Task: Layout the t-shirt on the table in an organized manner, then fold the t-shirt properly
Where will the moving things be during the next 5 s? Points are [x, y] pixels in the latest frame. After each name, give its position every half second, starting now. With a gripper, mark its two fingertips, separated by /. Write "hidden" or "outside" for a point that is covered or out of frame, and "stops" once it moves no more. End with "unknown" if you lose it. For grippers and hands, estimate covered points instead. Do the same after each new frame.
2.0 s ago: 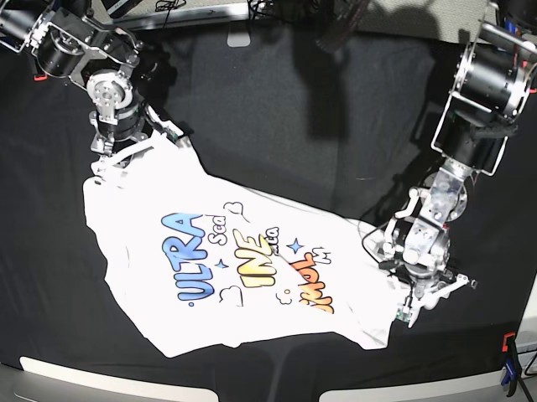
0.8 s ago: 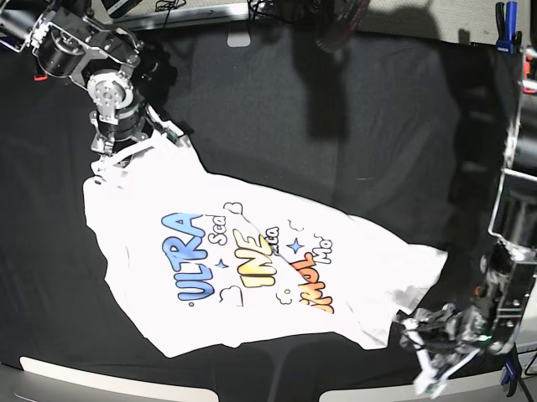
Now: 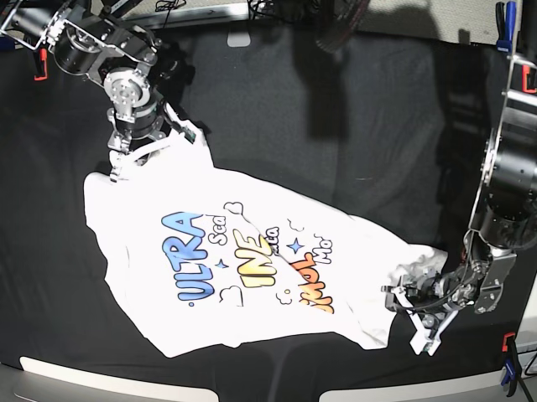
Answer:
white printed t-shirt: [234, 252] [234, 252] [234, 252] [234, 252] [234, 252] [234, 252] [234, 245] [235, 218] [233, 208] [245, 198] [247, 197]
robot's left gripper: [404, 301]/[392, 299] [430, 301]/[418, 299] [401, 252]/[390, 249] [406, 264]/[395, 261] [404, 277]/[400, 276] [401, 274]/[401, 274] [435, 238]/[435, 238] [432, 184]/[432, 184] [463, 193]/[463, 193] [455, 140]/[444, 132] [465, 125]/[453, 114]
robot's right gripper: [135, 168]/[134, 169] [132, 166]/[131, 167] [136, 166]/[136, 167] [136, 166]/[136, 167] [136, 166]/[136, 167] [149, 171]/[148, 173] [133, 126]/[132, 127] [108, 92]/[107, 93] [87, 87]/[86, 88] stops

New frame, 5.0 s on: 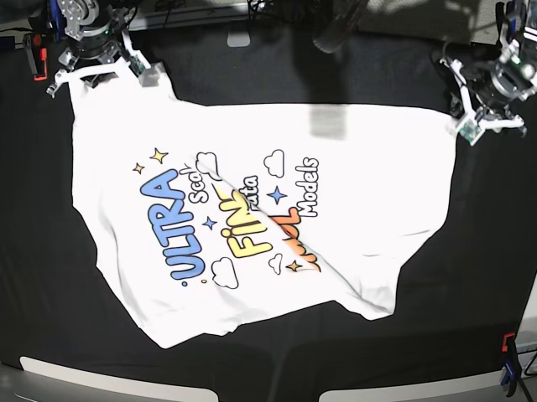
white printed t-shirt: [247, 197] [247, 197] [247, 197] [247, 197] [246, 197] [246, 197] [245, 197] [245, 194] [245, 180] [252, 160] [253, 140]
robot's left gripper: [465, 125]/[453, 114] [469, 129]/[459, 117] [449, 117]/[446, 110] [500, 133]/[491, 113] [466, 142]/[458, 118] [445, 129]/[439, 104] [446, 145]/[441, 124] [434, 132]/[434, 132] [443, 96]/[442, 96] [468, 77]/[468, 76] [476, 56]/[476, 55]
robot's right gripper: [87, 87]/[86, 88] [87, 87]/[86, 88] [85, 89]/[84, 90] [85, 89]/[84, 90] [86, 89]/[85, 90] [86, 89]/[85, 90] [86, 88]/[85, 89] [85, 88]/[84, 88] [90, 56]/[90, 57] [87, 36]/[87, 37] [80, 17]/[79, 17]

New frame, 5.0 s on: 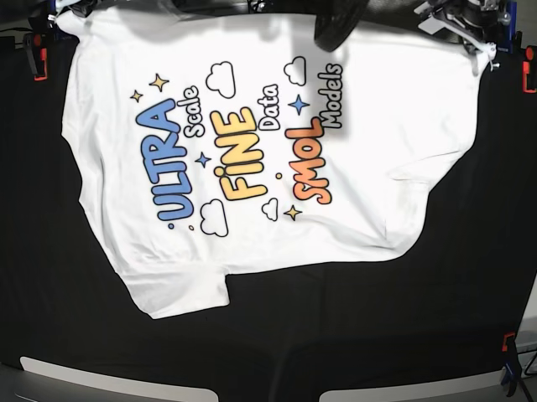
white printed t-shirt: [253, 140] [251, 152] [245, 174] [245, 179] [245, 183] stops
robot's left gripper: [476, 56]/[476, 55] [470, 91]/[470, 91] [452, 153]/[452, 153] [455, 156]/[455, 156] [454, 173]/[453, 173] [455, 175]/[454, 175] [455, 176]/[454, 175] [474, 189]/[461, 172] [467, 184]/[452, 167] [428, 117]/[420, 97] [450, 128]/[445, 113]
robot's right gripper: [80, 17]/[79, 17] [74, 56]/[73, 57] [94, 114]/[93, 114] [94, 153]/[93, 153] [97, 168]/[96, 169] [96, 173]/[96, 174] [107, 166]/[85, 183] [106, 168]/[81, 185] [117, 146]/[91, 164] [138, 72]/[116, 96] [138, 73]/[115, 97]

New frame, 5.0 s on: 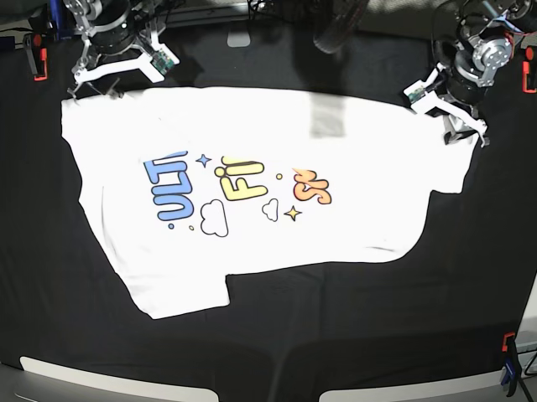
white printed t-shirt: [247, 183] [247, 184] [247, 184] [256, 169] [261, 157] [261, 156] [261, 156] [261, 156] [261, 156] [260, 154] [254, 144]
robot's left gripper: [450, 128]/[445, 113] [451, 127]/[446, 112] [456, 116]/[456, 115] [468, 88]/[468, 87] [464, 71]/[464, 71] [461, 74]/[461, 73] stops
robot's right gripper: [138, 73]/[115, 97] [113, 101]/[96, 124] [117, 103]/[117, 103] [101, 78]/[100, 79] [87, 77]/[87, 77] [111, 60]/[100, 77] [108, 71]/[100, 89] [107, 82]/[101, 97] [113, 60]/[109, 74] [117, 77]/[115, 86] [119, 53]/[119, 54]

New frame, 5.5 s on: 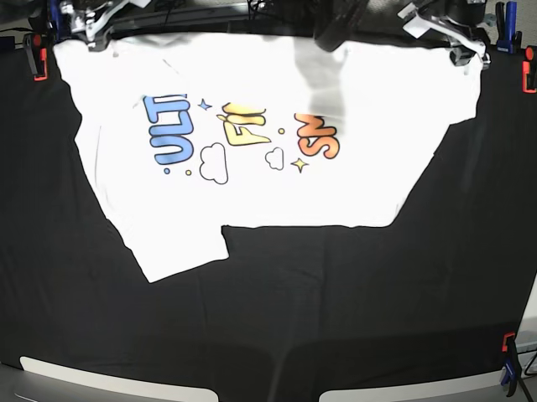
robot's left gripper: [460, 67]/[460, 67] [460, 61]/[460, 61] [499, 80]/[488, 67] [463, 175]/[444, 162] [458, 192]/[444, 183] [484, 213]/[471, 212] [450, 162]/[442, 164] [423, 152]/[417, 153] [420, 151]/[413, 152] [418, 149]/[412, 150] [405, 143]/[397, 144]
robot's right gripper: [98, 51]/[98, 52] [94, 49]/[95, 50] [116, 33]/[115, 44] [106, 101]/[97, 113] [109, 163]/[92, 172] [117, 163]/[101, 171] [117, 163]/[101, 171] [117, 163]/[101, 171] [117, 163]/[101, 171] [111, 166]/[94, 174] [111, 166]/[95, 175]

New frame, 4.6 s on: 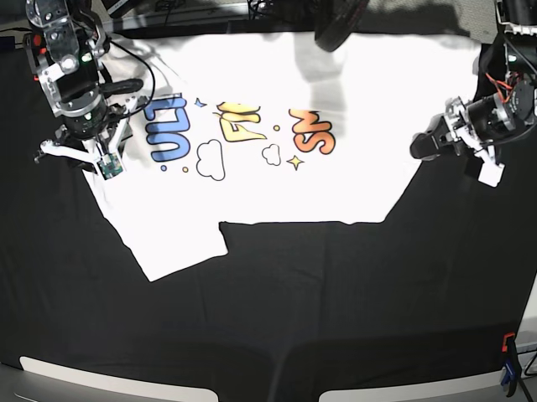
white printed t-shirt: [247, 131] [247, 131] [247, 131] [247, 131] [247, 131] [247, 131] [248, 131] [253, 136] [257, 146] [265, 162] [266, 157]
robot's left gripper: [418, 146]/[412, 148] [406, 145]/[399, 147] [403, 151]/[403, 151] [402, 151]/[402, 151] [402, 151]/[402, 151] [402, 151]/[402, 151] [405, 158]/[405, 158] [420, 208]/[420, 208] [445, 235]/[445, 235] [460, 251]/[460, 251] [453, 224]/[453, 224]
robot's right gripper: [111, 166]/[94, 174] [111, 166]/[95, 175] [111, 199]/[94, 206] [117, 246]/[102, 248] [133, 250]/[120, 250] [128, 243]/[117, 244] [145, 240]/[145, 240] [145, 269]/[145, 269] [139, 287]/[139, 287] [104, 285]/[104, 285] [134, 262]/[133, 263]

